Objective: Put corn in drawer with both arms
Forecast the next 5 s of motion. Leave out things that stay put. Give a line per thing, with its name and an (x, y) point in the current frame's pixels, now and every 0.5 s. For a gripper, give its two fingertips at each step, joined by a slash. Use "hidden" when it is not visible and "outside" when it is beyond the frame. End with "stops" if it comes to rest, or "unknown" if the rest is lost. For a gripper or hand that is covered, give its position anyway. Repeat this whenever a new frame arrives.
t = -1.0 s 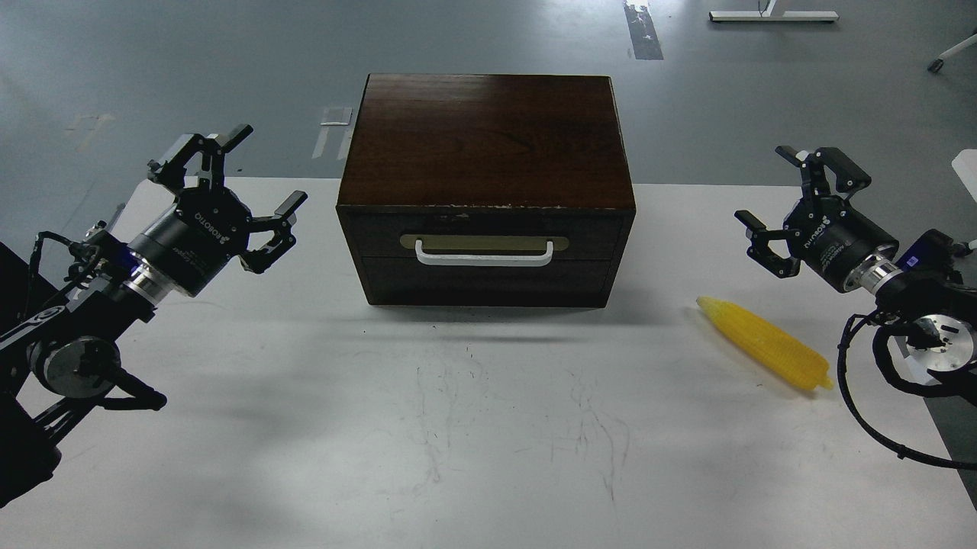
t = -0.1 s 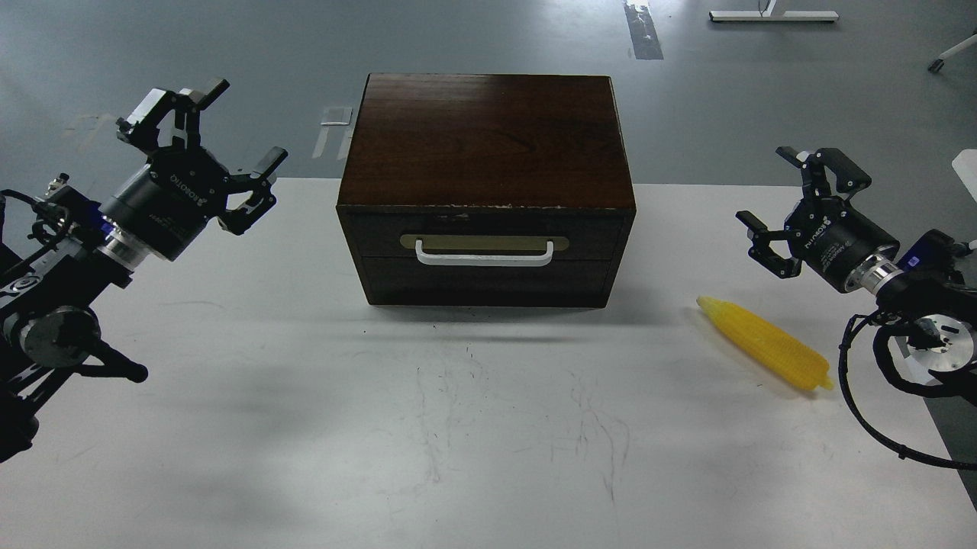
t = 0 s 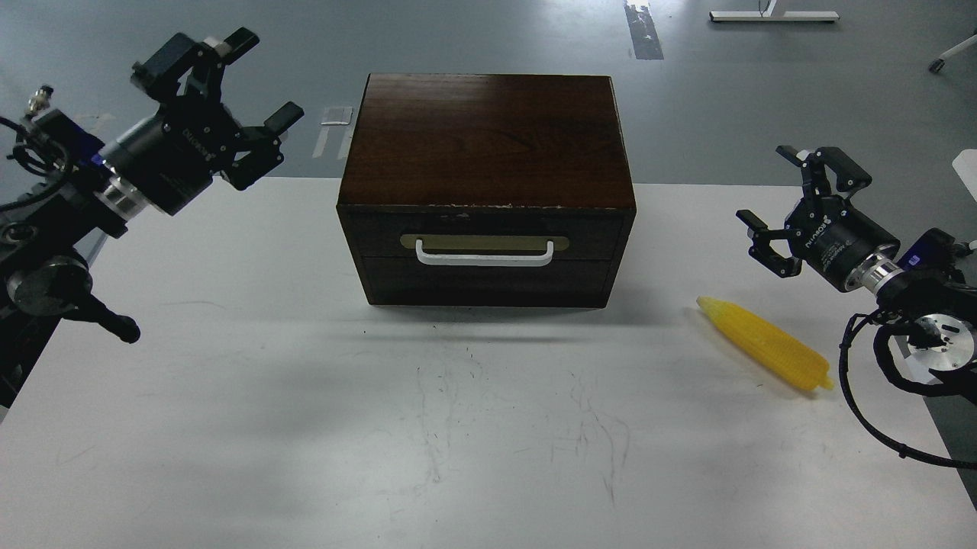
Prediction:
wooden drawer with white handle: (484, 238) (484, 238) (484, 238) (484, 238) (484, 238) (484, 240) (484, 256) (484, 275) stops
robot's left gripper: (250, 18)/(295, 90) (558, 138)/(519, 105) (548, 301)/(533, 231) (504, 304)/(494, 238) (493, 309)/(481, 244) (486, 322)/(475, 258) (515, 366)/(512, 296) (510, 403)/(514, 328) (518, 386)/(522, 310) (567, 228)/(532, 183) (365, 25)/(386, 104)
robot's right gripper: (784, 147)/(744, 206) (787, 146)/(747, 205) (793, 147)/(753, 206) (794, 148)/(754, 207) (796, 149)/(756, 208) (795, 150)/(755, 209) (802, 149)/(762, 208) (802, 150)/(762, 209) (803, 149)/(763, 208) (827, 145)/(785, 205) (828, 152)/(787, 212)

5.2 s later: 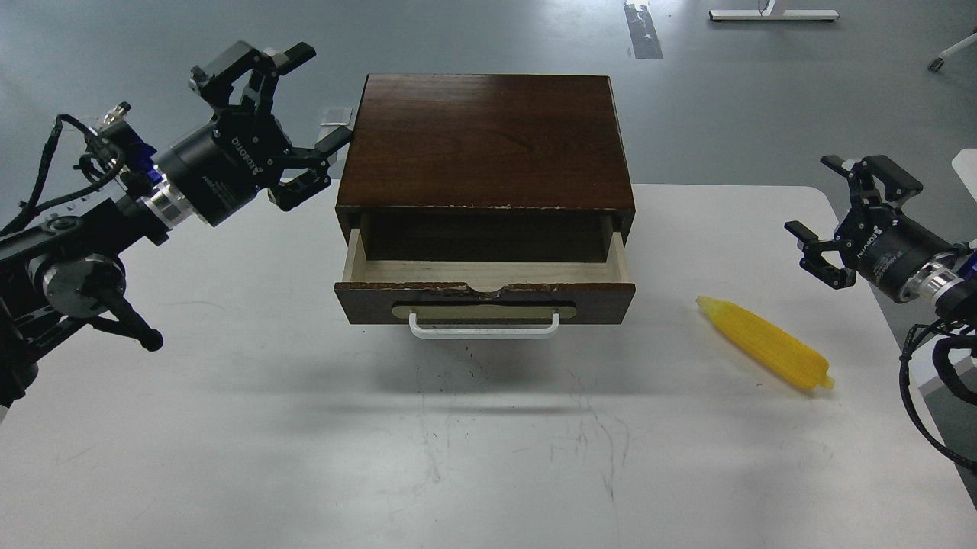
yellow corn cob: (766, 343) (766, 343) (766, 343) (766, 343) (766, 343) (679, 208) (573, 142) (482, 215) (477, 247) (484, 268) (494, 267)
robot's left gripper: (306, 39)/(346, 115) (258, 60)/(310, 129) (259, 61)/(312, 130) (260, 57)/(314, 126) (256, 53)/(312, 122) (255, 51)/(311, 120) (253, 50)/(309, 120) (248, 49)/(304, 119) stops
robot's right gripper: (829, 157)/(792, 217) (814, 189)/(840, 227) (773, 320)/(822, 311) (746, 339)/(793, 322) (764, 356)/(768, 353) (731, 237)/(734, 235) (577, 142)/(579, 139) (495, 236)/(496, 231) (496, 267)/(502, 224) (495, 270)/(507, 205) (481, 98)/(529, 71)

